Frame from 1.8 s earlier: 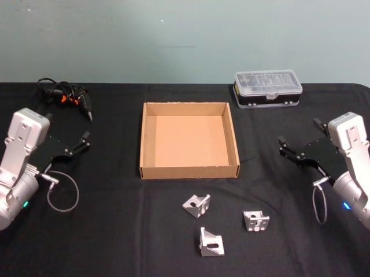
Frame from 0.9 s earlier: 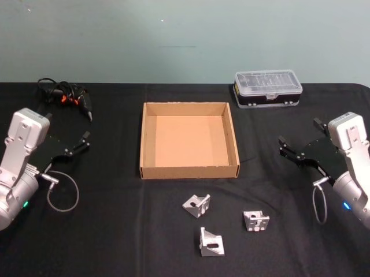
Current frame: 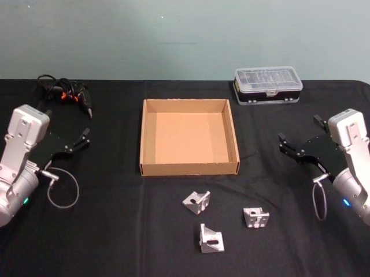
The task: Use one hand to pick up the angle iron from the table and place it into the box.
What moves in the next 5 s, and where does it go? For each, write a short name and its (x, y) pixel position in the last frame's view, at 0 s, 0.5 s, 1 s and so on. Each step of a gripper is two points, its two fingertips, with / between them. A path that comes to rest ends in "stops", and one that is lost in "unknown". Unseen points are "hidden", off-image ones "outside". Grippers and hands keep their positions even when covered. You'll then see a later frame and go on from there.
robot's right gripper: (283, 137)/(316, 120) (283, 134)/(317, 116) (273, 149)/(299, 120) (270, 201)/(278, 160) (280, 235)/(282, 195) (272, 244)/(272, 206) (262, 246)/(262, 208) (257, 241)/(258, 205) (255, 236)/(256, 208) (252, 225)/(253, 214) (254, 223)/(254, 219)

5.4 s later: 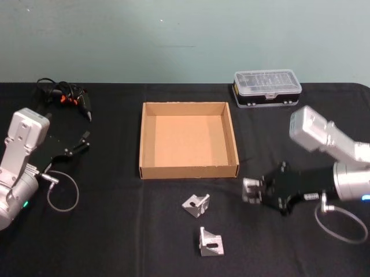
silver angle bracket: (253, 191) (238, 141) (221, 131) (210, 142) (209, 149) stops
robot's right gripper: (250, 190)/(251, 187) (233, 138)/(234, 135) (215, 133)/(217, 131) (206, 144)/(207, 141) (205, 147)/(211, 137) (207, 140)/(222, 114) (212, 185)/(221, 146) (229, 241)/(228, 199) (222, 260)/(220, 220) (211, 262)/(210, 222) (202, 256)/(202, 217)

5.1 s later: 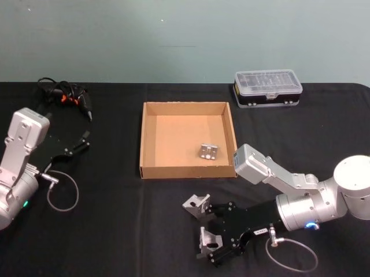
silver angle bracket: (211, 241) (211, 241) (211, 239) (209, 202) (200, 159) (188, 147) (177, 143) (177, 146) (177, 151) stops
robot's right gripper: (201, 256)/(201, 217) (200, 255)/(200, 220) (200, 245)/(200, 227) (198, 216)/(200, 198) (188, 158)/(193, 142) (173, 147)/(178, 133) (166, 145)/(172, 132) (166, 150)/(171, 137) (166, 153)/(175, 130) (173, 142)/(189, 110) (190, 158)/(213, 127)

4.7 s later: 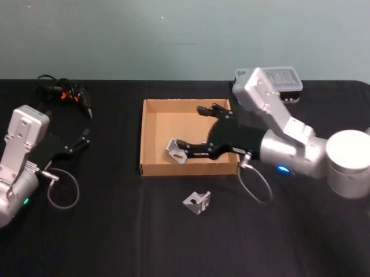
silver angle bracket: (197, 204) (197, 204) (197, 204) (197, 204) (197, 204) (197, 204) (195, 200) (194, 195) (194, 184) (202, 146) (205, 116)
robot's right gripper: (182, 145)/(201, 113) (194, 171)/(219, 142) (200, 205)/(225, 177) (204, 220)/(228, 193) (198, 222)/(221, 195) (191, 218)/(213, 192) (190, 218)/(208, 196) (193, 214)/(203, 202) (194, 195)/(205, 183) (209, 145)/(220, 134) (206, 119)/(217, 109)

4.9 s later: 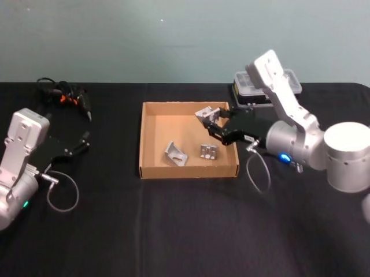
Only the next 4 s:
silver angle bracket: (208, 116) (197, 115) (190, 121) (190, 128) (190, 132) (191, 135) stops
robot's right gripper: (208, 121)/(219, 111) (195, 119)/(206, 110) (187, 127)/(197, 118) (187, 133)/(197, 125) (184, 135)/(201, 120) (190, 125)/(215, 102) (239, 123)/(270, 102) (266, 137)/(300, 119) (264, 136)/(298, 118)

